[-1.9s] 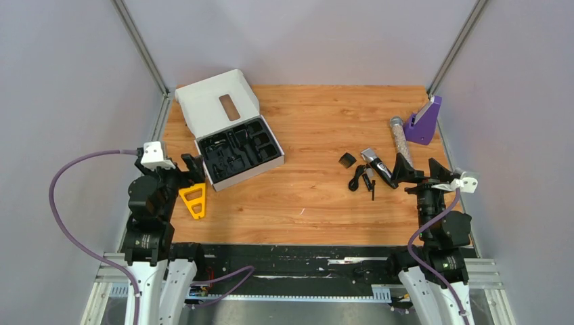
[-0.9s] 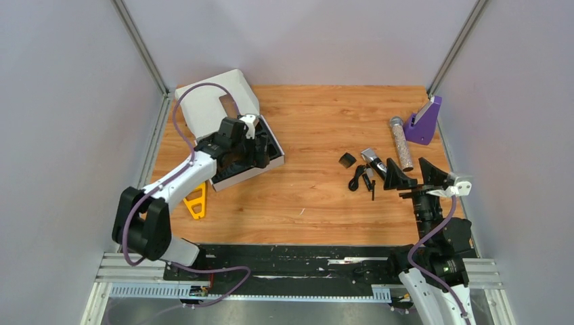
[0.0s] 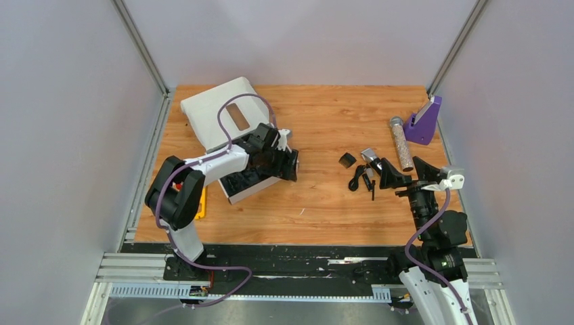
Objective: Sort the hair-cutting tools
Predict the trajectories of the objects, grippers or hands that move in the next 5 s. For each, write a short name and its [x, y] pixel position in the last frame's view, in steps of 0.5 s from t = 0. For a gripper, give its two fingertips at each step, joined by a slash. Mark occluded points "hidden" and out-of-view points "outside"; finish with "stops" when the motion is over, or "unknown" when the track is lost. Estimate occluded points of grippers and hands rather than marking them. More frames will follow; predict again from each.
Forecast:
white box with black tray: [238, 141] [262, 161] stops
black and silver hair clipper: [379, 168] [379, 168] [379, 168] [379, 168] [379, 168] [379, 168] [379, 168] [379, 169] [375, 165] [365, 153] [340, 147]
robot's left gripper: [277, 175]/[296, 180] [301, 198]/[320, 202] [246, 148]/[269, 148] [196, 154]/[224, 152] [185, 154]/[214, 154] [182, 155]/[212, 154] [184, 156]/[213, 155] [185, 155]/[214, 155] stops
robot's right gripper: [382, 158]/[412, 156] [374, 152]/[402, 152] [363, 144]/[390, 150] [363, 133]/[390, 138] [360, 145]/[382, 142] [365, 152]/[378, 149] [364, 158]/[376, 155] [365, 160]/[374, 156] [362, 156]/[371, 152] [358, 134]/[368, 131] [337, 126]/[348, 122]

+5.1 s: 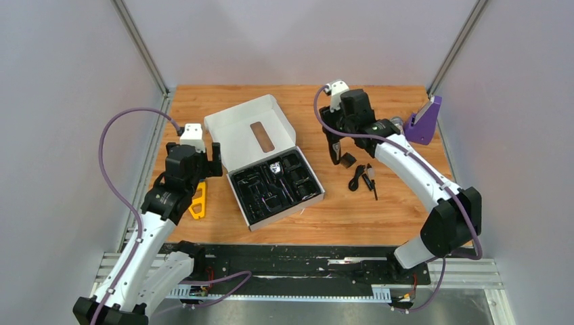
black and silver hair clipper: [334, 145] [303, 166] [292, 183] [289, 185] stops
robot's right gripper: [325, 129]/[336, 124] [287, 151]/[297, 146] [281, 166]/[290, 162] [275, 170]/[285, 166] [273, 174]/[286, 168] [280, 171]/[287, 167] [320, 160]/[331, 157] [360, 162]/[372, 163] [361, 173]/[371, 174] [360, 177]/[367, 178] [360, 176]/[364, 177]

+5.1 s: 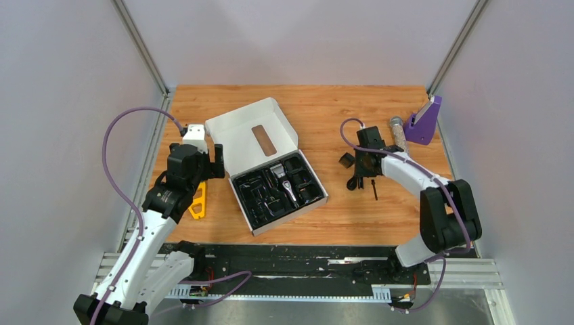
black cylindrical battery: [361, 180] [327, 178] [291, 178] [271, 178] stops
robot's right gripper: [358, 174]/[363, 174] [315, 166]/[320, 165] [271, 173]/[275, 171] [265, 173]/[271, 171] [265, 169]/[272, 167] [267, 170]/[269, 170] [270, 178]/[271, 178] [269, 176]/[271, 175] [295, 147]/[319, 142] [351, 153]/[378, 157] [365, 160]/[386, 166]

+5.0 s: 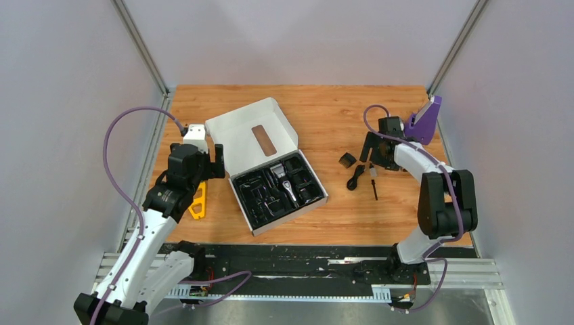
small clear oil bottle: [373, 171] [373, 171] [373, 171] [373, 171] [357, 164] [339, 156] [287, 182] [265, 208] [261, 214] [257, 215] [256, 216]
robot's right gripper: [365, 161]/[386, 167] [368, 164]/[380, 168] [369, 163]/[379, 165] [368, 164]/[375, 165] [369, 160]/[372, 160] [337, 145]/[340, 144] [277, 170]/[279, 169] [259, 198]/[261, 197] [256, 206]/[258, 205] [250, 205]/[254, 204] [249, 204]/[257, 201]

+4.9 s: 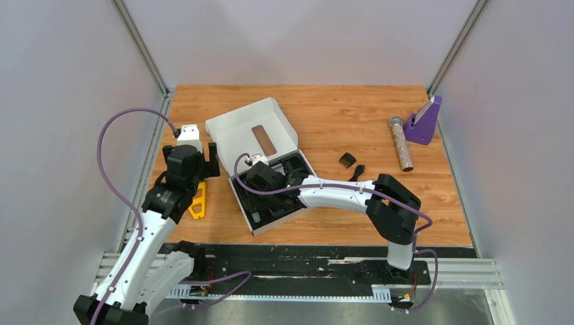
coiled black cable: [355, 178] [355, 178] [355, 178] [355, 178] [355, 178] [355, 178] [355, 178] [357, 178] [334, 177] [292, 174] [261, 184]
robot's left gripper: [184, 161]/[212, 159] [184, 161]/[213, 159] [184, 161]/[212, 159] [184, 161]/[213, 159] [184, 161]/[212, 158] [184, 161]/[212, 158] [184, 161]/[213, 159] [185, 161]/[213, 159] [185, 161]/[213, 159] [178, 161]/[207, 157] [170, 162]/[199, 157]
robot's right gripper: [248, 205]/[257, 202] [253, 205]/[257, 204] [254, 211]/[255, 211] [252, 212]/[254, 211] [273, 170]/[287, 165] [345, 160]/[362, 163] [349, 170]/[364, 174] [355, 174]/[360, 176] [345, 157]/[349, 157] [290, 165]/[292, 162] [261, 183]/[261, 179]

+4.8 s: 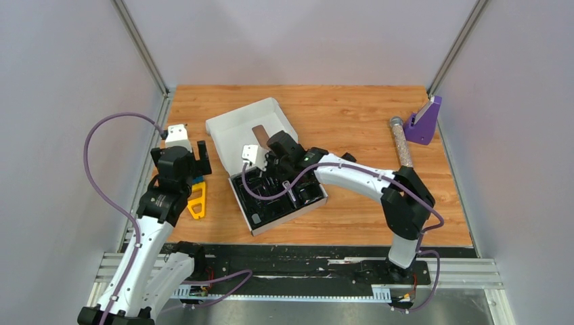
coiled black cable: [268, 178] [253, 190] [251, 190] [251, 190] [250, 187] stops
robot's right gripper: [269, 173]/[270, 169] [253, 186]/[252, 182] [250, 187]/[249, 176] [248, 185]/[248, 175] [250, 182]/[251, 177] [250, 183]/[251, 180] [252, 184]/[257, 175] [245, 176]/[247, 172] [245, 187]/[247, 183] [249, 171]/[257, 159] [320, 160]/[336, 156]

